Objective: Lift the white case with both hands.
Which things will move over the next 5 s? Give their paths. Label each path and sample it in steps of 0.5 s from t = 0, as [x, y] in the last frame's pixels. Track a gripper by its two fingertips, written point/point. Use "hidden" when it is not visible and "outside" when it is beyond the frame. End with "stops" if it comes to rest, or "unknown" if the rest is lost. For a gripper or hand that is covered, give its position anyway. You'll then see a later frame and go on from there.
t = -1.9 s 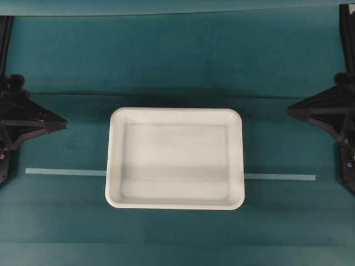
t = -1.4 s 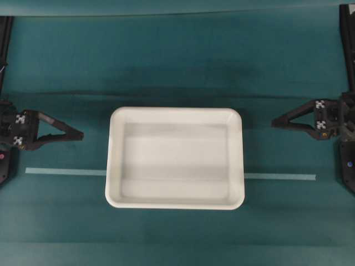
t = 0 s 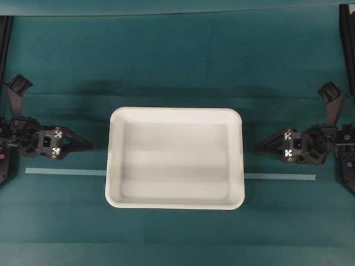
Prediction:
white case: [175, 158] [175, 158] [175, 158] [175, 158] [174, 158] [174, 158] [178, 156] [181, 146] [181, 139] [180, 134] [190, 121]
robot's left gripper: [90, 146]/[101, 149] [114, 152]/[125, 157] [116, 152]/[126, 158] [114, 154]/[123, 159] [118, 155]/[121, 157] [118, 156]/[119, 157] [122, 151]/[124, 152] [122, 145]/[124, 145] [114, 138]/[116, 138] [112, 129]/[113, 129] [113, 120]/[114, 120]
robot's right gripper: [249, 146]/[261, 149] [233, 150]/[245, 152] [222, 151]/[234, 152] [228, 157]/[238, 159] [233, 157]/[236, 158] [231, 157]/[234, 158] [233, 157]/[235, 158] [241, 141]/[244, 142] [242, 137]/[245, 139] [250, 132]/[252, 134] [269, 116]/[271, 119]

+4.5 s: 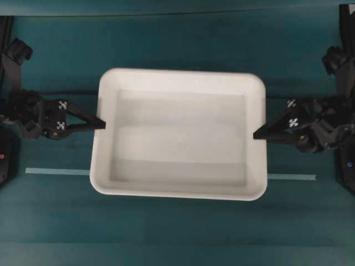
white case: [180, 134] [191, 121] [193, 112] [195, 99] [195, 95] [193, 102] [189, 120] [184, 139] [182, 143] [181, 148] [179, 151]
robot's left gripper: [112, 129]/[113, 129] [113, 120]/[114, 119] [112, 108]/[113, 108] [106, 97]/[106, 97] [105, 93]/[105, 92] [106, 99]/[107, 98] [117, 122]/[119, 122] [118, 135]/[120, 135] [118, 143]/[120, 144] [117, 148]/[119, 148] [117, 149]/[119, 149]
robot's right gripper: [250, 132]/[253, 134] [270, 115]/[272, 118] [278, 109]/[279, 112] [290, 92]/[290, 96] [292, 91]/[292, 95] [285, 98]/[285, 102] [256, 129]/[259, 131] [249, 139]/[253, 140] [241, 149]/[245, 150] [238, 151]/[242, 151] [238, 152]/[242, 152]

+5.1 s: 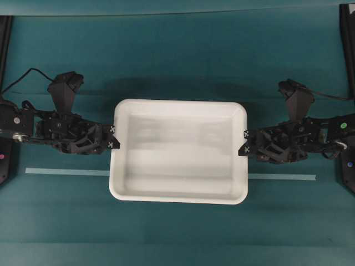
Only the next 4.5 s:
robot's left gripper: [117, 149]/[119, 149] [117, 150]/[120, 150] [107, 149]/[131, 149] [100, 137]/[119, 142] [90, 116]/[99, 133] [80, 100]/[81, 129] [54, 81]/[49, 123] [44, 75]/[37, 120] stops
robot's right gripper: [238, 152]/[242, 152] [233, 149]/[250, 152] [230, 146]/[249, 150] [240, 131]/[258, 134] [260, 118]/[269, 105] [297, 103]/[299, 80] [322, 107]/[321, 74] [336, 108]/[333, 71] [334, 109]/[332, 73] [340, 112]/[337, 76]

